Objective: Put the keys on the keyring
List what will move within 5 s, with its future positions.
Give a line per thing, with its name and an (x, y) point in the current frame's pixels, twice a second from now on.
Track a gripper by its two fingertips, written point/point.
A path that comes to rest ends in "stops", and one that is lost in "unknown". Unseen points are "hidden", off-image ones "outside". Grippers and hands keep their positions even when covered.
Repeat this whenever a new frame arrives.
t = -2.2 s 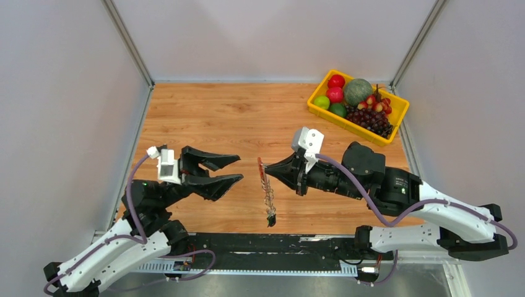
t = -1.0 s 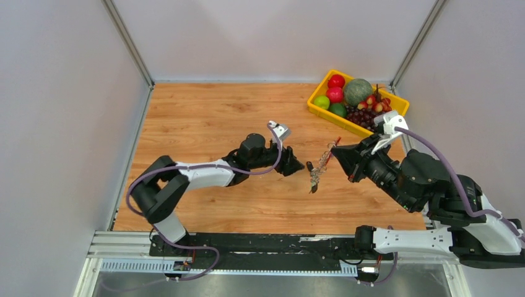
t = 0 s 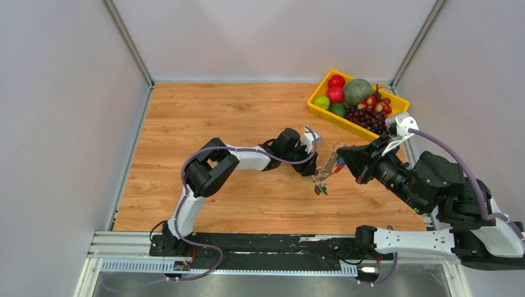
keyring holder with red handle: (328, 168) (326, 167) (328, 169) (328, 169) (324, 170) (321, 172) (315, 177) (307, 178) stops
small black-headed key: (313, 173) (313, 173) (312, 176) (309, 180) (301, 184) (287, 193) (275, 194) (275, 187) (274, 188) hidden (276, 190)
robot's left gripper: (312, 167)/(318, 174) (314, 167)/(317, 171) (316, 168)/(318, 172) (317, 172)/(317, 172) (311, 175)/(311, 175) (290, 183)/(290, 183) (274, 180)/(276, 182) (270, 183)/(275, 189) (267, 177)/(274, 183) (271, 180)/(277, 186) (275, 182)/(275, 183)
robot's right gripper: (338, 149)/(338, 149) (336, 151)/(336, 151) (335, 152)/(335, 152) (335, 153)/(335, 153) (334, 154)/(334, 154) (331, 156)/(332, 156) (324, 156)/(324, 155) (316, 157)/(316, 157) stops

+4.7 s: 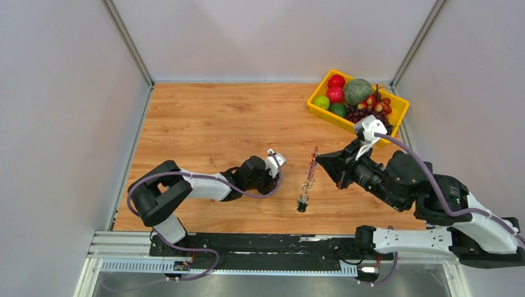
keyring holder with red handle: (309, 177) (310, 172) (302, 179) (292, 186) (288, 183) (282, 178) (273, 180) (269, 181) stops
small black-headed key: hidden (276, 190) (276, 176) (277, 180) (272, 178) (266, 178) (265, 176) (265, 174) stops
robot's left gripper: (273, 181)/(277, 185) (275, 182)/(275, 182) (277, 171)/(277, 171) (277, 174)/(277, 174) (271, 172)/(271, 172) (266, 171)/(266, 171) (266, 169)/(266, 169) (265, 166)/(265, 166) stops
robot's right gripper: (316, 157)/(316, 157) (315, 158)/(315, 158) (309, 163)/(310, 163) (302, 168)/(302, 168) (295, 169)/(295, 169) (285, 164)/(285, 164) (279, 161)/(279, 161) (273, 163)/(274, 163) (272, 165)/(272, 165) (269, 167)/(269, 167) (270, 169)/(270, 169)

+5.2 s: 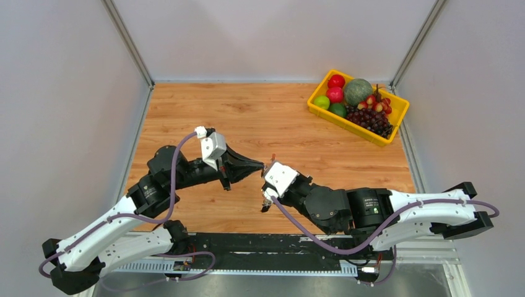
keyring holder with red handle: (268, 182) (272, 178) (273, 186) (281, 181) (272, 192) (268, 195) (269, 194) (263, 199) (267, 194) (271, 188) (266, 211)
small black-headed key: (262, 172) (264, 174) (268, 178) (276, 176) (272, 181) (264, 186) (262, 187) (262, 190) (263, 189) (264, 190) (259, 203)
robot's left gripper: (263, 164)/(263, 164) (265, 165)/(265, 165) (266, 171)/(266, 171) (265, 172)/(265, 182) (262, 170)/(260, 189) (263, 171)/(261, 188) (264, 174)/(261, 187) (264, 181)/(264, 181) (267, 177)/(267, 177) (268, 179)/(268, 179) (264, 195)/(264, 195)
robot's right gripper: (271, 169)/(271, 169) (272, 170)/(272, 170) (278, 171)/(278, 171) (285, 167)/(285, 167) (280, 176)/(280, 176) (270, 181)/(270, 181) (269, 181)/(269, 181) (268, 181)/(268, 181) (271, 181)/(272, 180) (278, 186)/(287, 165) (264, 198)/(271, 180)

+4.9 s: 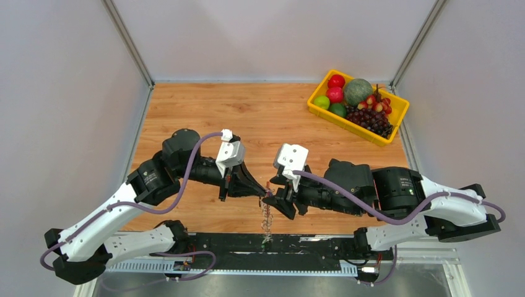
keyring holder with red handle: (267, 212) (261, 209) (258, 216) (259, 220) (259, 215) (257, 217) (259, 218) (271, 201) (265, 197) (262, 201) (265, 193)
small black-headed key: (260, 202) (254, 208) (251, 211) (252, 209) (251, 210) (251, 210) (252, 208) (263, 195) (258, 190) (258, 188) (260, 186)
robot's left gripper: (265, 194)/(265, 194) (258, 201)/(258, 201) (258, 201)/(258, 201) (258, 200)/(258, 200) (258, 201)/(258, 201) (256, 202)/(256, 202) (254, 190)/(253, 198) (253, 180)/(252, 190) (258, 176)/(258, 187) (261, 176)/(261, 185) (263, 176)/(262, 184)
robot's right gripper: (264, 198)/(271, 180) (260, 193)/(265, 180) (258, 199)/(262, 188) (256, 202)/(258, 195) (257, 200)/(258, 197) (255, 199)/(255, 199) (260, 201)/(260, 201) (271, 186)/(271, 186) (263, 182)/(263, 181) (261, 179)/(261, 179) (263, 176)/(263, 176)

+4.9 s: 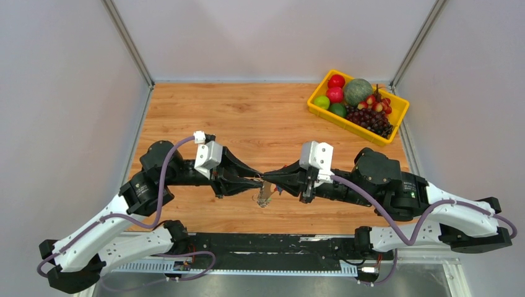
keyring holder with red handle: (266, 192) (263, 197) (272, 190) (262, 191) (262, 192) (262, 198) (262, 195) (261, 197) (260, 198) (261, 199) (257, 207)
small black-headed key: (260, 186) (259, 185) (262, 183) (253, 178) (253, 184) (253, 190) (252, 190) (250, 191) (252, 191) (252, 193) (249, 202)
robot's left gripper: (263, 176)/(263, 184) (262, 181)/(262, 183) (264, 183)/(264, 184) (262, 178)/(260, 191) (251, 167)/(252, 186) (254, 169)/(254, 183) (258, 176)/(258, 184) (259, 178)/(258, 182) (259, 180)/(259, 180) (260, 181)/(260, 181) (254, 196)/(254, 196)
robot's right gripper: (264, 176)/(264, 176) (262, 175)/(262, 175) (258, 172)/(258, 172) (257, 169)/(257, 169) (259, 175)/(259, 175) (260, 178)/(260, 178) (258, 178)/(258, 178) (256, 179)/(256, 179) (256, 180)/(256, 180) (264, 179)/(267, 167) (261, 201)/(263, 190)

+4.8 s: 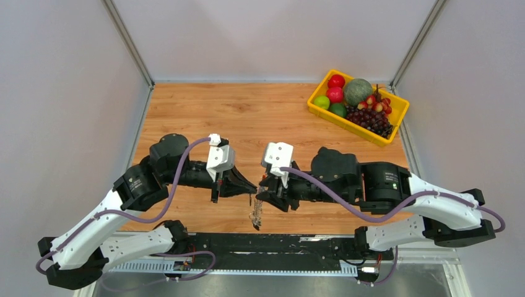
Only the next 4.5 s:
keyring holder with red handle: (258, 204) (254, 212) (251, 216) (250, 215) (251, 214) (254, 211) (255, 208) (256, 206) (256, 204) (258, 194)
small black-headed key: (250, 199) (246, 208) (243, 211) (242, 213) (243, 210) (245, 202) (246, 200) (247, 202) (247, 199) (251, 188)
robot's left gripper: (256, 191)/(256, 191) (251, 202)/(251, 202) (249, 205)/(249, 205) (248, 205)/(248, 205) (247, 206)/(247, 206) (247, 192)/(244, 210) (250, 184)/(249, 199) (251, 191)/(250, 193) stops
robot's right gripper: (257, 195)/(261, 183) (259, 209)/(261, 199) (252, 212)/(253, 205) (250, 208)/(250, 206) (250, 207)/(250, 207) (256, 198)/(256, 198) (255, 198)/(255, 198) (255, 198)/(255, 198) (256, 193)/(256, 193) (253, 183)/(253, 183)

